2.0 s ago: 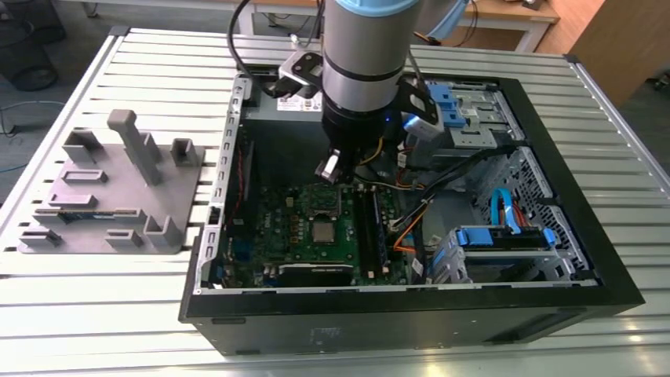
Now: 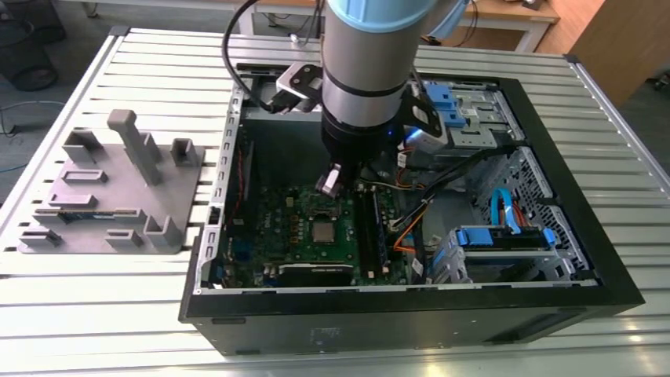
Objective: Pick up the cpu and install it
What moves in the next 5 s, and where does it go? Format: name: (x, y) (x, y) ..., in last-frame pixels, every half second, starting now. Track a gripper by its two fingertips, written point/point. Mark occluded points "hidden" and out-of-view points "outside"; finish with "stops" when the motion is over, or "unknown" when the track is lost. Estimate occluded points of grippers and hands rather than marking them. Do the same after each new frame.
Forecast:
metal CPU socket cover: (322, 204) (323, 218) (323, 231) stops

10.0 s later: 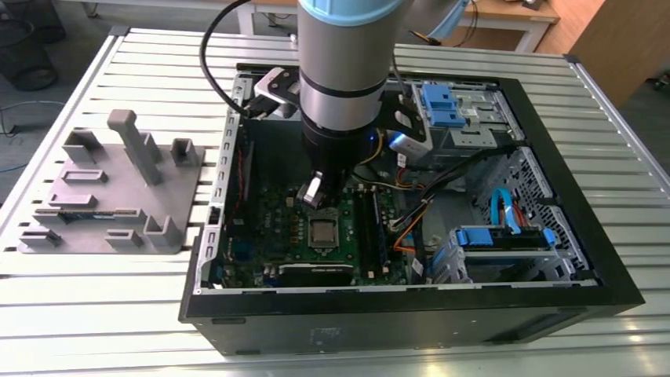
gripper: (339, 214)/(338, 214) (339, 210)/(339, 211) (339, 209)/(339, 209) (338, 205)/(338, 205) (338, 200)/(338, 201) (339, 197)/(338, 198) (343, 196)/(342, 196) (348, 194)/(348, 194) (351, 191)/(351, 192) (352, 188)/(352, 188) (353, 185)/(353, 185)

